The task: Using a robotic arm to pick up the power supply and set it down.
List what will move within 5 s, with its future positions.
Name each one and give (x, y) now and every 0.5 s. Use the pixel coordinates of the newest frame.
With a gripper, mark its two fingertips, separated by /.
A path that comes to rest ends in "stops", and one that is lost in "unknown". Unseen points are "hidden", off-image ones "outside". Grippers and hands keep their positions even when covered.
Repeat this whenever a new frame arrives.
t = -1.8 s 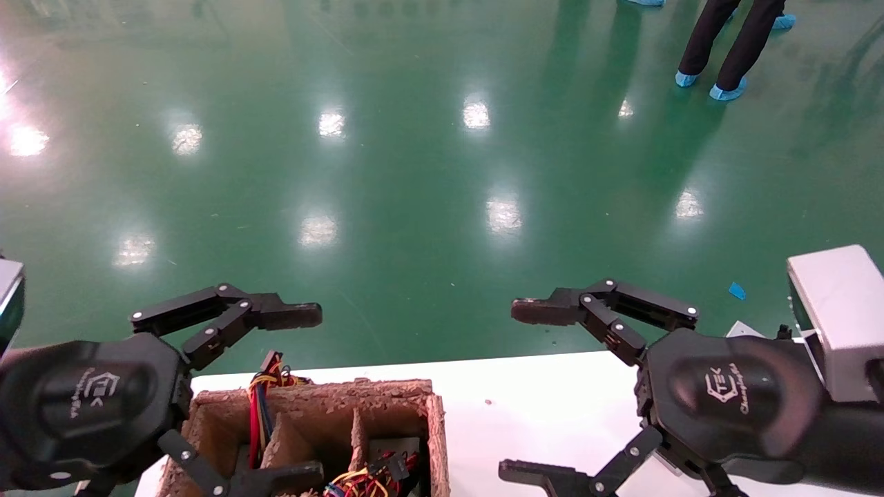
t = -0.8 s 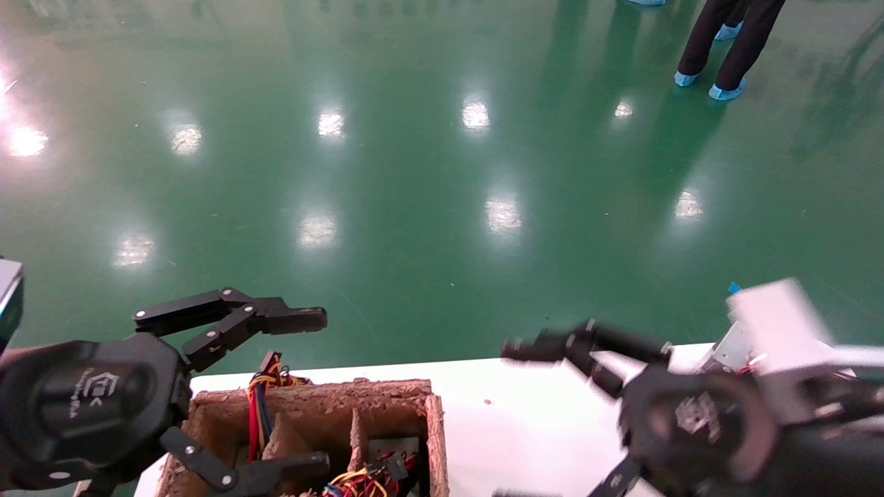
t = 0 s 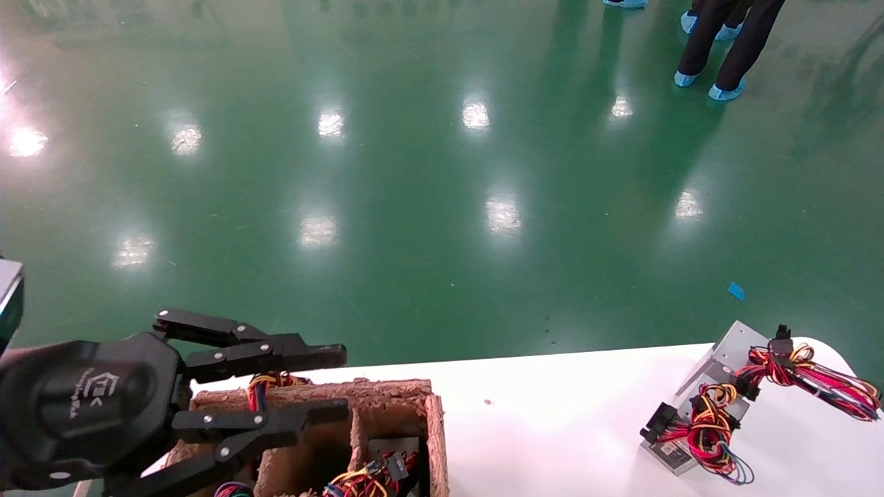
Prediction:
left gripper: (345, 355)/(348, 409) (346, 371)/(348, 391) stops

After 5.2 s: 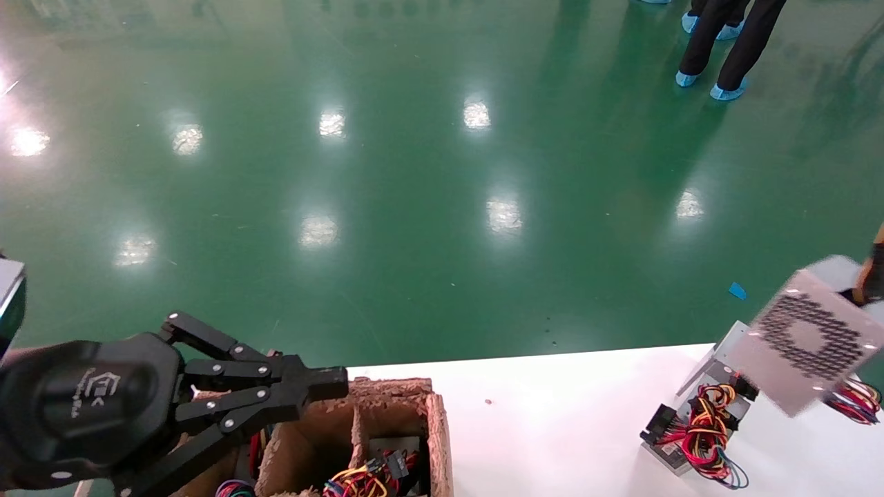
grey power supply with coloured cables: (818, 333) (873, 345) (880, 387) (870, 399) (859, 411) (835, 405) (811, 399) (797, 399) (797, 400) (794, 407) (794, 407)

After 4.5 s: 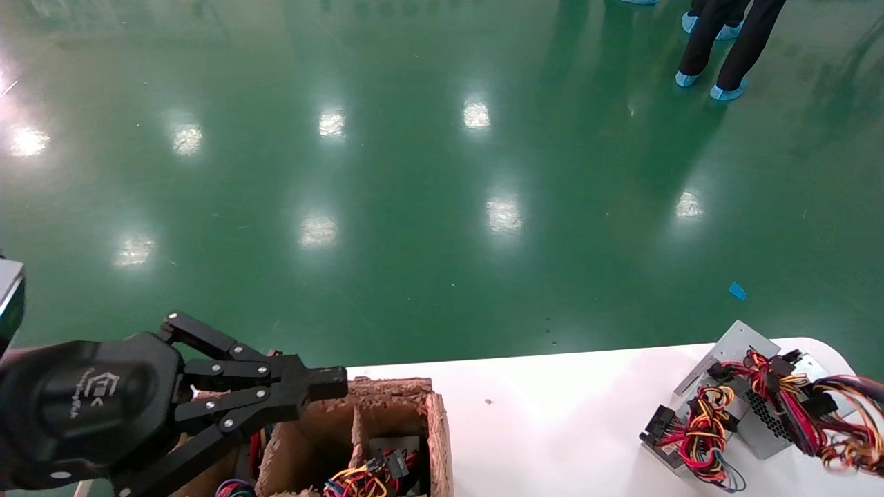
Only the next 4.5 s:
left gripper: (345, 376)/(347, 388) (345, 376)/(347, 388) (345, 376)/(347, 388) (346, 368)/(349, 393) (342, 344)/(345, 424) (332, 327)/(335, 449) (320, 313)/(323, 472) stops
right gripper: outside outside (756, 274)/(720, 329) (632, 272)/(616, 372) (549, 298)/(541, 446) (525, 306)/(515, 466) (512, 309)/(499, 469) stops

